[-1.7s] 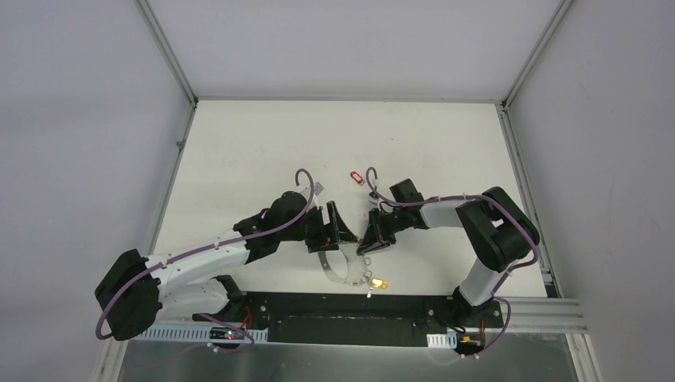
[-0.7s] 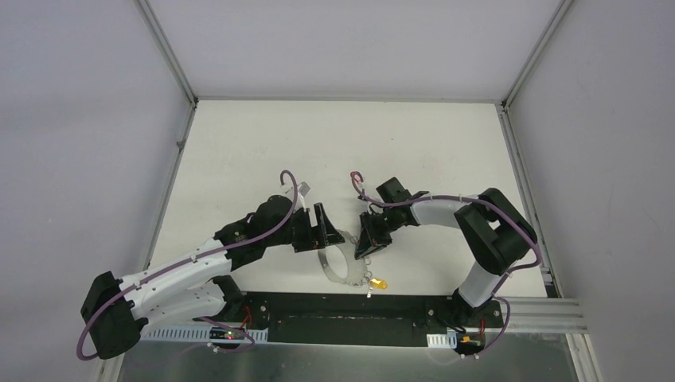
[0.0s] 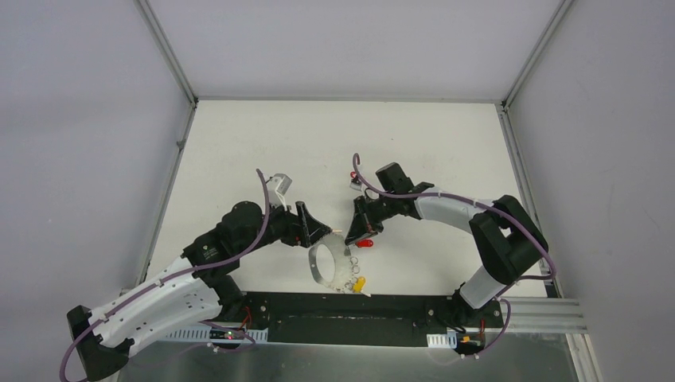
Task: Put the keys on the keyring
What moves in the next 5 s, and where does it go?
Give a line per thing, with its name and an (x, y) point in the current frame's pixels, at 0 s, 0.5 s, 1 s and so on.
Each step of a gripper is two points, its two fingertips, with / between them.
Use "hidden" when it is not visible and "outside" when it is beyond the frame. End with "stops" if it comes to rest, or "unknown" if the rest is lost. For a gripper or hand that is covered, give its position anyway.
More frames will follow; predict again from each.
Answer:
large metal keyring plate: (331, 261) (332, 261) (332, 262) (332, 263) (332, 263) (332, 263) (332, 263) (333, 263) (350, 254) (367, 245) (368, 261)
key with yellow tag: (360, 286) (360, 286) (360, 286) (360, 286) (360, 286) (360, 286) (360, 286) (361, 286) hidden hidden (379, 231)
key with red tag: (365, 243) (364, 242) (363, 242) (362, 242) (362, 242) (363, 242) (360, 243) (360, 243) (356, 243) (351, 244) (359, 262)
key with green tag: hidden hidden hidden hidden hidden hidden hidden hidden hidden (345, 255) (344, 295)
robot's left gripper: (313, 222)/(330, 227) (310, 225)/(327, 227) (335, 252)/(345, 248) (351, 258)/(357, 255) (351, 257)/(355, 256) (351, 258)/(353, 258) (351, 259)/(352, 259) (351, 259)/(351, 259) (333, 223)/(339, 223) (334, 220)/(339, 226) (360, 235)/(361, 243)
robot's right gripper: (345, 242)/(346, 242) (355, 247)/(360, 248) (361, 260)/(365, 262) (354, 251)/(357, 253) (354, 250)/(356, 252) (361, 259)/(364, 262) (351, 256)/(354, 259) (354, 257)/(354, 258) (368, 239)/(368, 239) (372, 234)/(372, 234) (374, 245)/(374, 245)

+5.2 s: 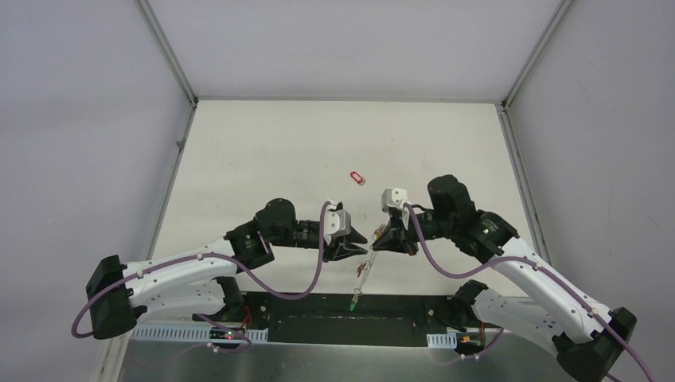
key with yellow tag: (379, 231) (376, 232) (375, 229) (364, 223) (357, 220) (358, 220) (355, 223) (366, 221) (372, 232) stops
key with red tag: (361, 268) (360, 269) (361, 270) (368, 268) (362, 265) (361, 264) (362, 266) (368, 267) (370, 278) stops
key with green tag: (354, 302) (358, 298) (364, 297) (379, 290) (373, 288) (374, 286) (378, 287) (382, 288) (379, 301) (374, 299) (371, 297)
robot's left gripper: (369, 242)/(369, 249) (371, 238)/(372, 245) (373, 243)/(374, 248) (372, 244)/(372, 244) (365, 240)/(365, 240) (366, 239)/(366, 239) (366, 239)/(366, 241) (362, 236)/(364, 246) (372, 240)/(373, 248) (375, 245)/(377, 253) (379, 251)/(379, 251)
robot's right gripper: (373, 246)/(373, 246) (371, 247)/(371, 247) (371, 247)/(371, 247) (370, 246)/(370, 244) (371, 249)/(372, 237) (367, 241)/(368, 231) (365, 238)/(365, 238) (374, 240)/(374, 240) (378, 253)/(378, 253) stops

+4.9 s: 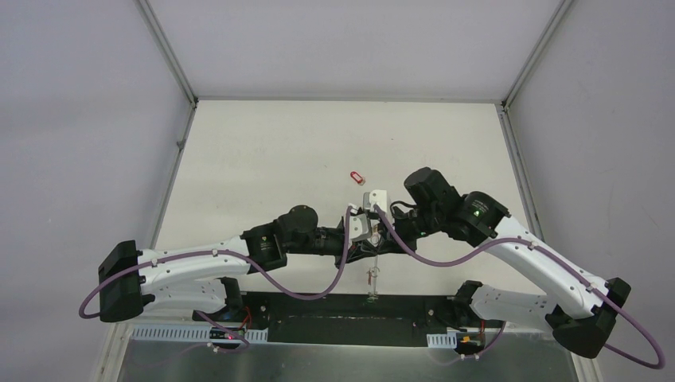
key with yellow tag: (374, 234) (373, 230) (356, 223) (354, 224) (370, 224) (371, 228) hidden hidden (343, 229) (353, 223) (356, 223)
key with red tag: (369, 278) (357, 271) (365, 271) (365, 270) (366, 271) (363, 276) (376, 277) (381, 274) (374, 268) (359, 272) (352, 272)
key with green tag: (372, 298) (359, 294) (377, 292) (385, 290) (378, 294) (365, 296) (381, 293) (399, 283) (397, 285) (375, 293) (369, 294)
robot's left gripper: (379, 251)/(379, 252) (371, 250)/(371, 250) (366, 244)/(366, 244) (365, 244)/(365, 244) (359, 234)/(361, 245) (373, 245)/(374, 251) (375, 248)/(375, 250) (369, 249)/(369, 249) (363, 243)/(363, 243) stops
robot's right gripper: (377, 251)/(377, 251) (373, 253)/(375, 238) (368, 243)/(368, 232) (364, 242)/(364, 242) (369, 247)/(369, 246) (376, 250)/(376, 250) (376, 250)/(376, 250) (376, 254)/(378, 235) (372, 247)/(373, 236) (365, 247)/(365, 242) (364, 244)/(364, 244)

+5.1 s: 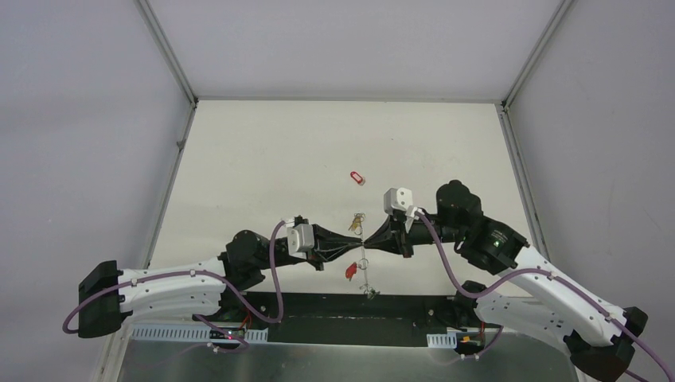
large metal keyring plate: (364, 254) (369, 257) (370, 259) (368, 259) (365, 254) (361, 247) (356, 243) (358, 243) (364, 246) (367, 251) (371, 254)
key with yellow tag: (355, 224) (361, 226) hidden (354, 233) (350, 226) (350, 217) (357, 213) (362, 211) (365, 213) (365, 220) (366, 224)
key with red tag: (351, 271) (362, 277) (367, 280) (367, 279) (365, 273) (361, 265) (356, 258) (353, 258) (353, 260) (361, 267) (368, 271)
key with green tag: (371, 293) (379, 297) (374, 295) (373, 297) (375, 295) (367, 290) (344, 286) (350, 285) (369, 285) (368, 289) (371, 292)
robot's left gripper: (362, 242)/(362, 242) (362, 238)/(364, 249) (370, 250)/(371, 257) (372, 250)/(372, 250) (361, 245)/(361, 245) (359, 235)/(359, 235) (360, 233)/(360, 233) (367, 231)/(367, 231) (366, 231)/(366, 231) (354, 229)/(357, 242) (349, 235)/(352, 250)
robot's right gripper: (364, 244)/(364, 244) (370, 249)/(370, 249) (374, 255)/(374, 255) (373, 254)/(373, 254) (373, 250)/(375, 234) (365, 240)/(366, 230) (362, 242)/(363, 230) (362, 240)/(364, 229) (365, 234)/(365, 234) (367, 240)/(367, 240) (382, 246)/(382, 246)

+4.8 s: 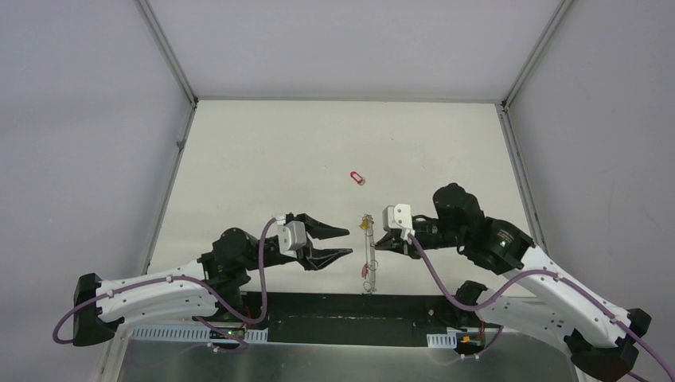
large metal keyring plate: (369, 253) (373, 254) (373, 258) (373, 256) (364, 251) (360, 248) stops
key with yellow tag: (365, 224) (367, 224) (366, 227) (371, 229) (363, 218) (361, 214) stops
key with red tag: (365, 271) (372, 271) (367, 273) (364, 271) (358, 266) (352, 263) stops
robot's left gripper: (349, 232)/(352, 247) (358, 238)/(360, 251) (373, 242)/(374, 248) (376, 246)/(376, 246) (364, 241)/(364, 241) (355, 235)/(355, 235) stops
robot's right gripper: (375, 246)/(375, 246) (379, 247)/(379, 247) (375, 250)/(375, 249) (376, 250)/(376, 248) (372, 242)/(374, 226) (364, 236)/(365, 225) (356, 234)/(356, 229) stops

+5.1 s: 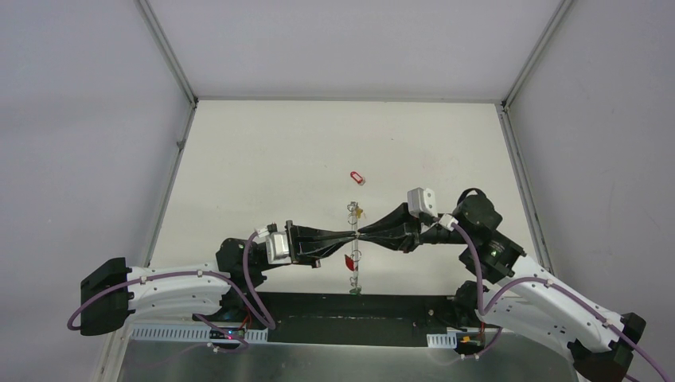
large metal keyring plate: (354, 246) (355, 247) (361, 254) (368, 264) (376, 268) (377, 268) (365, 264) (361, 265) stops
key with yellow tag: (359, 212) (357, 213) (355, 220) (367, 227) (379, 229) (380, 229) (369, 236) hidden hidden hidden hidden
key with red tag: (349, 263) (349, 264) (362, 266) (388, 258) (401, 280) (402, 281) (396, 274) stops
key with green tag: (354, 290) (358, 290) (364, 293) (359, 297) (362, 306) stops
robot's left gripper: (354, 234)/(354, 234) (353, 234)/(354, 236) (331, 222)/(337, 252) (355, 230)/(358, 250) (346, 229)/(358, 248) (344, 246)/(363, 253) (350, 250)/(367, 257) (353, 246)/(364, 262) (371, 251)/(374, 263) (383, 250)/(384, 258) (382, 255)/(382, 255)
robot's right gripper: (357, 236)/(357, 232) (357, 235)/(357, 235) (370, 243)/(370, 243) (365, 244)/(365, 244) (378, 228)/(391, 220) (396, 239)/(412, 244) (370, 246)/(382, 252) (366, 238)/(381, 246) (381, 235)/(397, 245) stops

